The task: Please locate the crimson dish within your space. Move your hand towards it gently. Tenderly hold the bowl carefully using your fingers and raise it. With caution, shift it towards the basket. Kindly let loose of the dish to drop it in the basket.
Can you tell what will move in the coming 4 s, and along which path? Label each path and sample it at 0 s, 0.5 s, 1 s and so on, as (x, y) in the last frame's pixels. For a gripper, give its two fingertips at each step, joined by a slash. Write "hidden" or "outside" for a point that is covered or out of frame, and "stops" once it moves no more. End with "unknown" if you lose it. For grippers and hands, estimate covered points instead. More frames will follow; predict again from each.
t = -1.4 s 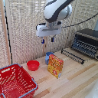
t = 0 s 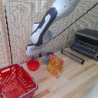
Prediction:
red bowl: (33, 65) (33, 65) (33, 66) (31, 65) (30, 55) (26, 49) (22, 58) (19, 69) (16, 81)
gripper: (40, 57)/(33, 59) (40, 64)/(33, 67) (39, 66)/(34, 68) (36, 65)/(36, 65) (35, 54)/(35, 54) (33, 47)/(33, 47) (26, 48)/(25, 48) (17, 62)/(17, 62) (15, 66)/(13, 67)

